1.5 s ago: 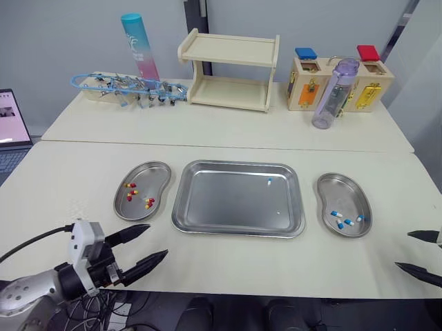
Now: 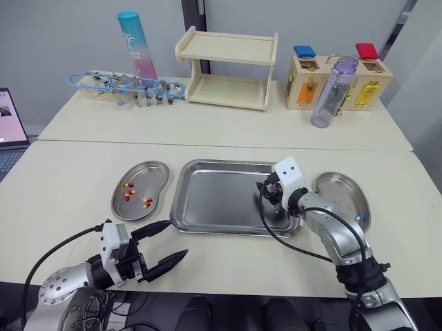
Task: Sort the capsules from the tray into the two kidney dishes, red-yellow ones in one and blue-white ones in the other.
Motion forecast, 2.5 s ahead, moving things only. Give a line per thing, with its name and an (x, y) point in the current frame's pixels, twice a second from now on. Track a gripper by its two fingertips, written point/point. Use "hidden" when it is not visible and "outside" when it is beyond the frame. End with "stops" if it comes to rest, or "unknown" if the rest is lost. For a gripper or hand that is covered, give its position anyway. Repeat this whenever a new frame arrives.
left gripper: (173, 221)/(189, 250) (174, 220)/(190, 249) (175, 219)/(191, 247) (200, 221)/(209, 260) (219, 220)/(223, 265) (220, 217)/(225, 259)
right gripper: (274, 177)/(256, 182) (270, 180)/(261, 183) (265, 180)/(261, 182) (308, 189)/(304, 191) (346, 195)/(336, 198) (352, 194)/(336, 199)

